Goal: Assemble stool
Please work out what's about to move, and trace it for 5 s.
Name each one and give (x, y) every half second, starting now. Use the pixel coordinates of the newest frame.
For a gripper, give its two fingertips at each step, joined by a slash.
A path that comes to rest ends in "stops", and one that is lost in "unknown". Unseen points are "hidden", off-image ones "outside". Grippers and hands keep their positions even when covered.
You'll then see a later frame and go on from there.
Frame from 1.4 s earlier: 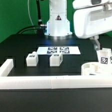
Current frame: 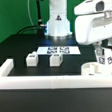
round white stool seat: (97, 71) (97, 71) (97, 72) (98, 72) (98, 72) (97, 70) (97, 69) (97, 69) (97, 70) stops
white tagged stool leg: (104, 60) (105, 60) (106, 60) (108, 60) (110, 60) (110, 61) (108, 62) (108, 61) stops
gripper: (102, 54)/(108, 52) (102, 54)/outside (103, 53)/outside (105, 52)/outside (111, 52)/outside outside outside/(109, 55) outside/(108, 55) outside/(106, 52) (110, 45)/outside (103, 48)/outside

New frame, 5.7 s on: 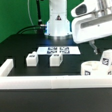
white tagged stool leg: (107, 61) (107, 61) (106, 61) (101, 62) (90, 62) stops
gripper: (101, 53)/outside (99, 59)/outside (100, 58)/(109, 55) (94, 58)/(106, 57) (89, 57)/(97, 59) (87, 56)/(98, 60) (79, 43)/(94, 44) (76, 45)/(91, 46) (58, 47)/(76, 46) (56, 48)/(76, 46) (44, 53)/(63, 51)

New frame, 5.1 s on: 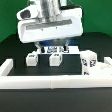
white tagged stool leg: (56, 59) (56, 59) (56, 59) (56, 59) (56, 59) (56, 59) (56, 50) (65, 36) (77, 29) (89, 27) (109, 31)
gripper: (45, 53)/(64, 50) (43, 49)/(62, 48) (41, 51)/(58, 51) (48, 57)/(64, 57) (51, 58)/(61, 58) (52, 58)/(60, 58) (52, 45)/(61, 45) (54, 42)/(64, 42) (78, 21)/(88, 20) (81, 24)/(92, 22) (109, 28)/outside

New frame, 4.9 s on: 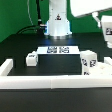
white tagged stool leg: (89, 62) (89, 62) (90, 62) (90, 62) (90, 62) (90, 62) (91, 63) (93, 63) (92, 63) stops
white tagged stool leg: (109, 31) (107, 31) (101, 36) (105, 40) (106, 44) (110, 51) (108, 54) (108, 57) (106, 58) (105, 58) (105, 58)
gripper: (106, 28)/outside (100, 28)/(111, 25) (91, 33)/(102, 30) (97, 36)/(108, 34) (100, 41)/(111, 38) (105, 50)/outside (102, 51)/outside (103, 53)/outside (102, 53)/outside (100, 55)/(110, 53) (95, 56)/outside

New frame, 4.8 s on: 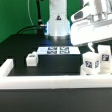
white tagged stool leg: (92, 63) (92, 63) (92, 63) (92, 63) (92, 63) (92, 63) (92, 63) (92, 63) (91, 63) (88, 62) (88, 62)
gripper: (99, 55)/(111, 53) (95, 56)/outside (97, 44)/outside (99, 37)/outside (93, 33)/outside (89, 37)/(109, 32) (97, 41)/(108, 38) (100, 43)/(109, 40) (103, 53)/(111, 49) (105, 54)/(110, 51) (104, 53)/(111, 52)

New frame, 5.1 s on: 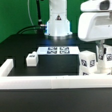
round white stool seat: (95, 71) (98, 71) stops
white tagged stool leg: (88, 62) (94, 63) (94, 63) (92, 63) stops
white tagged stool leg: (105, 58) (109, 58) (109, 58) (110, 59) (111, 59) stops
gripper: (104, 53)/outside (104, 53)/outside (104, 52)/outside (106, 52)/outside (106, 52)/outside (103, 47)/outside (102, 48)/outside (105, 45)/outside (109, 46)/outside outside outside

